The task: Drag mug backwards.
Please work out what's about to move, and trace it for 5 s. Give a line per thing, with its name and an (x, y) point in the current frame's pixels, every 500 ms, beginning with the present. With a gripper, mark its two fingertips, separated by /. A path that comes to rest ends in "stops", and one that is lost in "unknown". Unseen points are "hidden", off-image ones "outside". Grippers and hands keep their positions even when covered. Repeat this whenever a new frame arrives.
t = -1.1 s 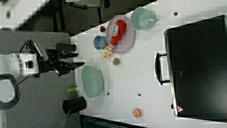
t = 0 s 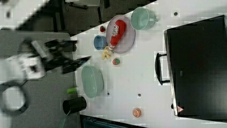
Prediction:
green mug: (144, 19) (144, 19) (144, 19) (144, 19) (143, 19) (142, 20) (144, 31) (145, 43) (146, 54) (146, 65) (147, 73)
black robot gripper: (77, 41)/(91, 57) (119, 31)/(126, 48) (135, 28)/(139, 44) (140, 26)/(143, 42) (143, 26)/(145, 38) (142, 28)/(144, 32) (144, 40)/(146, 44) (146, 52)/(148, 56) (148, 63)/(149, 67) (149, 73)/(150, 77) (149, 82)/(149, 87)

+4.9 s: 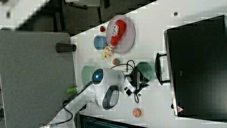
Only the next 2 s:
green mug: (147, 72) (146, 78) (145, 80) stops
black robot gripper: (149, 81)/(149, 85) (148, 87)/(147, 93) (140, 87)/(140, 100) (102, 71)/(107, 88) (77, 60)/(85, 78)

